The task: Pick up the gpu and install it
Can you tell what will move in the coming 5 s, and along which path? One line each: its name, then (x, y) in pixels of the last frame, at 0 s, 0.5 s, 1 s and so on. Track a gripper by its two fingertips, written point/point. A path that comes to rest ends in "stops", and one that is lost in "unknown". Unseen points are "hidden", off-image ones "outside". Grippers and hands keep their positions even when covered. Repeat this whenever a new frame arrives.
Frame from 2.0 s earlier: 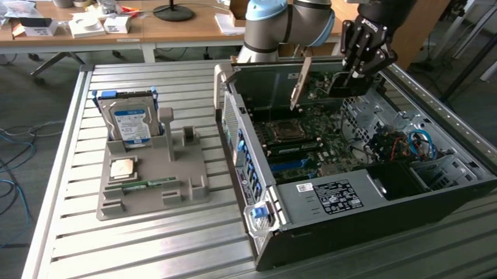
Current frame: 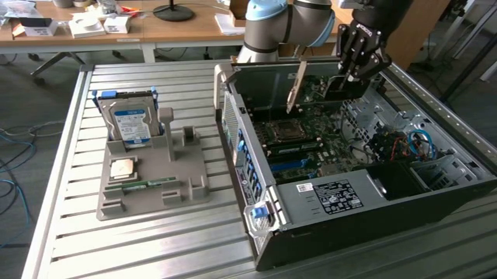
graphics card with metal bracket: (328, 88) (326, 90) (324, 91) (324, 91) (323, 92) (321, 92) (320, 92) stops
gripper: (340, 82)/(344, 87) (338, 83)/(342, 88) (337, 84)/(341, 90) (337, 84)/(341, 90) (336, 85)/(340, 90) (334, 85)/(337, 90) (333, 85)/(337, 90) stops

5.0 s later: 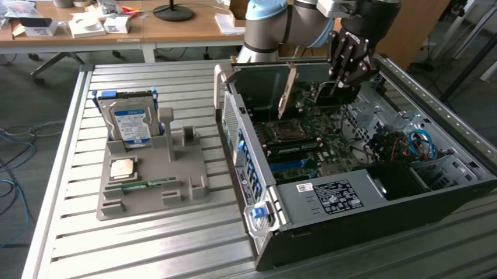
graphics card with metal bracket: (318, 95) (316, 96) (315, 98) (315, 98) (314, 99) (313, 101) (311, 103) (310, 105) (309, 107) stops
gripper: (331, 88)/(335, 93) (330, 90)/(334, 95) (329, 92)/(333, 97) (329, 92)/(333, 97) (327, 92)/(331, 98) (325, 93)/(329, 99) (324, 96)/(328, 101) (323, 99)/(327, 104) stops

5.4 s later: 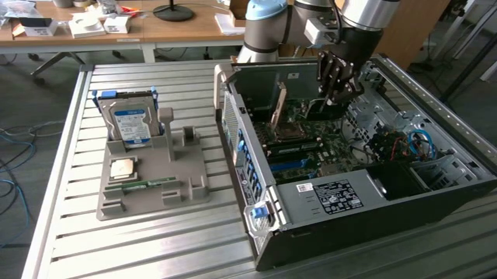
graphics card with metal bracket: (308, 110) (308, 111) (308, 112) (308, 112) (308, 113) (309, 114) (309, 115) (308, 116) stops
gripper: (321, 104)/(325, 109) (321, 106)/(324, 111) (321, 106)/(324, 111) (321, 106)/(324, 112) (322, 107)/(325, 113) (322, 109)/(326, 114) (322, 109)/(326, 114) (321, 111)/(325, 117) stops

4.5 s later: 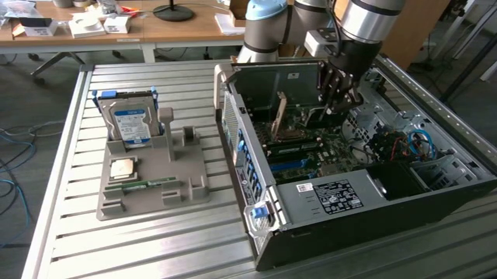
graphics card with metal bracket: (308, 119) (309, 120) (310, 122) (311, 124) (311, 125) (311, 125) (311, 125) (310, 127) (309, 128) stops
gripper: (321, 113)/(325, 118) (322, 114)/(326, 120) (324, 116)/(327, 122) (325, 118)/(328, 123) (325, 118)/(329, 124) (325, 118)/(329, 124) (325, 118)/(329, 124) (324, 120)/(328, 125) (323, 123)/(327, 128) stops

